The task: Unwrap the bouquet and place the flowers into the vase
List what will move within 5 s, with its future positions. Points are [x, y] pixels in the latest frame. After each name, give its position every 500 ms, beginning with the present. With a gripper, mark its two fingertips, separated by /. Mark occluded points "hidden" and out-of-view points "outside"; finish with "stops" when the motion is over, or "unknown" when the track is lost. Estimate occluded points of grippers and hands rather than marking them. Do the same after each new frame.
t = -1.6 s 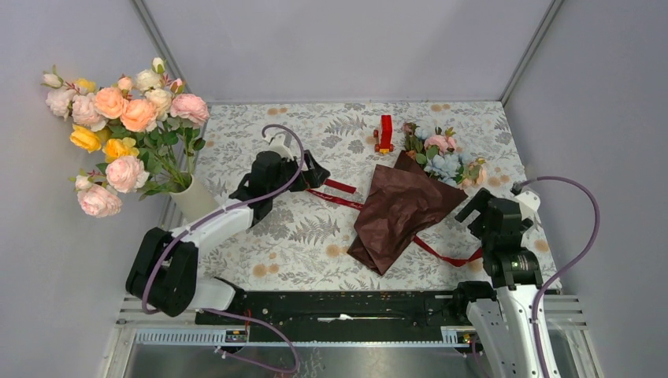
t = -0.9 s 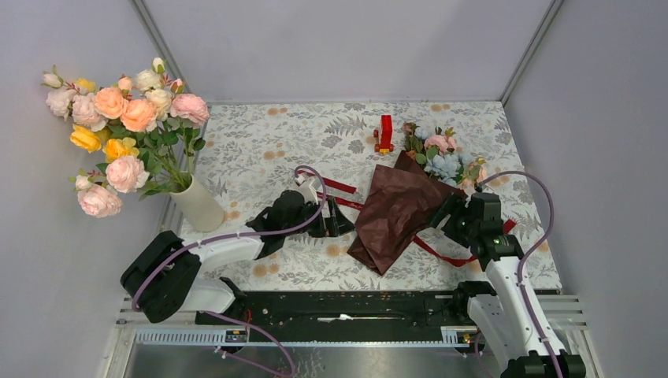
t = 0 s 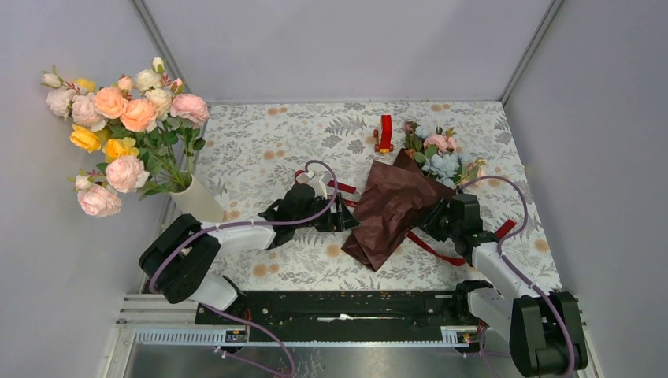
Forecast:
brown and red wrapping paper: [395, 207] [391, 205] [392, 205] [398, 207] [400, 214] [403, 218] [418, 234] stops
robot's left gripper: [344, 223]/[360, 223] [349, 220]/[362, 219] [355, 219]/[366, 220] [377, 233]/[386, 239] [407, 271]/[416, 286] [407, 276]/[418, 298] [402, 281]/[412, 306] [384, 250]/[401, 274] [366, 246]/[388, 266] [374, 236]/[399, 255] [387, 234]/[405, 249]
robot's right gripper: [413, 220]/[419, 225] [408, 218]/[414, 223] [418, 211]/[433, 222] [442, 204]/[464, 216] [438, 202]/[462, 213] [441, 197]/[466, 209] [428, 200]/[449, 208] [416, 230]/[430, 239] [423, 239]/[436, 251] [426, 237]/[439, 251] [429, 237]/[442, 250]

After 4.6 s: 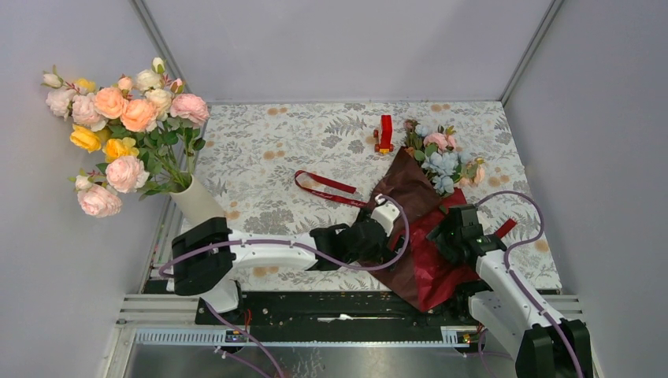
brown and red wrapping paper: [420, 236] [420, 236] [417, 234] [414, 233] [409, 228] [399, 216] stops
robot's left gripper: [376, 233]/[401, 252] [394, 234]/[408, 245] [398, 235]/[406, 241] [395, 231]/[395, 231] [361, 191]/[361, 192] [327, 194]/[329, 194] [308, 176]/[333, 182] [343, 226]/[361, 238] [346, 236]/[364, 244] [339, 236]/[358, 241] [337, 227]/[357, 233]
robot's right gripper: [427, 237]/[440, 250] [429, 237]/[442, 250] [429, 237]/[442, 250] [429, 237]/[442, 250] [431, 237]/[444, 250] [432, 237]/[445, 250] [432, 237]/[445, 250] [432, 237]/[445, 250] [432, 237]/[445, 250] [433, 233]/[449, 248] [427, 215]/[448, 227]

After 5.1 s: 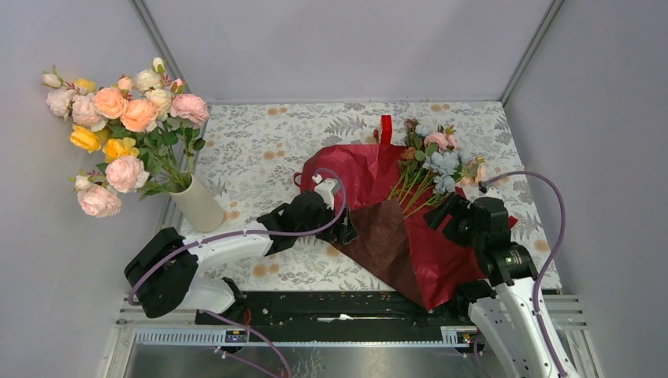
robot's left gripper: [337, 227]/[357, 233] [337, 228]/[357, 234] [335, 228]/[356, 234] [324, 229]/[344, 234] [325, 223]/[346, 226] [323, 217]/[346, 220] [313, 195]/[339, 200] [269, 191]/[297, 193] [252, 189]/[280, 190] stops
robot's right gripper: [424, 215]/[444, 226] [391, 226]/[402, 229] [379, 249]/[390, 252] [386, 257]/[397, 263] [390, 246]/[401, 252] [395, 241]/[409, 247] [406, 222]/[427, 231] [400, 231]/[417, 241] [396, 236]/[407, 241] [393, 231]/[398, 233] [369, 247]/[374, 247]

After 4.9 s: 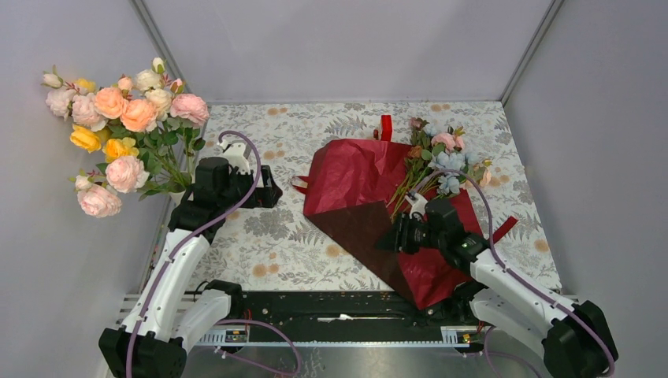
brown and red wrapping paper: [394, 214] [391, 218] [387, 225] [382, 232] [382, 232] [382, 232] [380, 228] [378, 223] [376, 221] stops
robot's left gripper: [252, 190]/[281, 191] [261, 194]/[287, 193] [283, 217]/[306, 213] [292, 228]/[311, 221] [299, 208]/[312, 203] [301, 205]/[312, 202] [307, 202]/[309, 202] [308, 191]/[308, 191] [306, 184]/[306, 184] [291, 179]/[311, 172] [288, 186]/[310, 180]
robot's right gripper: [375, 245]/[380, 246] [348, 266]/[358, 262] [344, 267]/[357, 256] [346, 258]/[362, 248] [353, 256]/[373, 249] [355, 256]/[375, 251] [353, 258]/[373, 254] [353, 255]/[374, 252] [350, 245]/[371, 244] [362, 237]/[387, 236] [410, 253]/[439, 263]

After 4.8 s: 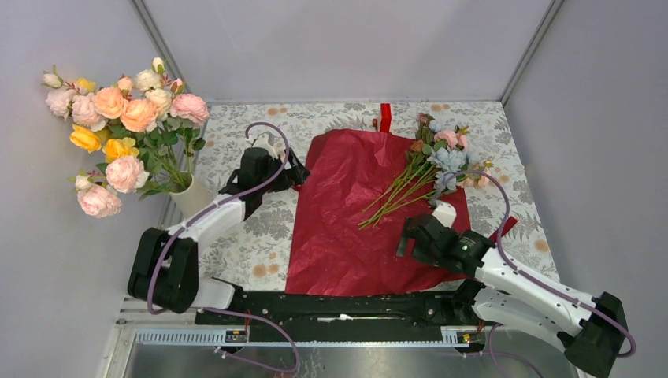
robot's left gripper: [287, 179]/[309, 172] [285, 193]/[306, 186] [283, 201]/[306, 196] [283, 197]/[308, 198] [341, 209]/[361, 216] [369, 212]/[380, 217] [375, 214]/[381, 217] [377, 215]/[377, 216] [382, 207]/[382, 207] stops
robot's right gripper: [398, 248]/[428, 256] [416, 254]/[444, 267] [417, 249]/[445, 262] [418, 221]/[448, 231] [431, 211]/[455, 226] [431, 213]/[453, 229] [430, 216]/[452, 232] [429, 216]/[451, 232] [433, 214]/[455, 229] [427, 202]/[442, 217] [412, 186]/[422, 201]

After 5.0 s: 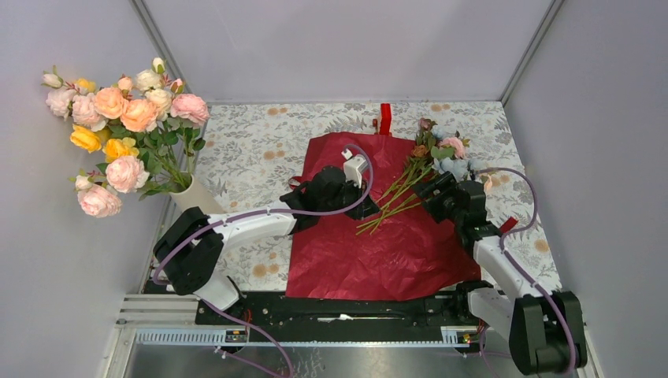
pink rose stem: [424, 175] [426, 171] [431, 157] [413, 146] [370, 146] [341, 152] [332, 158] [327, 164] [280, 148] [199, 119] [146, 100]
robot's left gripper: [379, 209]/[380, 209] [380, 211]/[380, 211] [370, 211]/[385, 218] [343, 183]/[364, 194] [344, 182]/[359, 193] [340, 175]/[352, 182] [338, 171]/[347, 176] [339, 170]/[339, 171] [314, 168]/[315, 169] [218, 132]/[221, 132] [166, 114]/[169, 113]
robot's right gripper: [412, 185]/[422, 201] [408, 171]/[412, 178] [414, 168]/[415, 169] [419, 160]/[420, 160] [363, 187]/[364, 186] [343, 199]/[344, 198] [338, 204]/[338, 203] [337, 208]/[337, 207] [354, 205]/[373, 188] [391, 191]/[420, 187] [398, 197]/[425, 195]

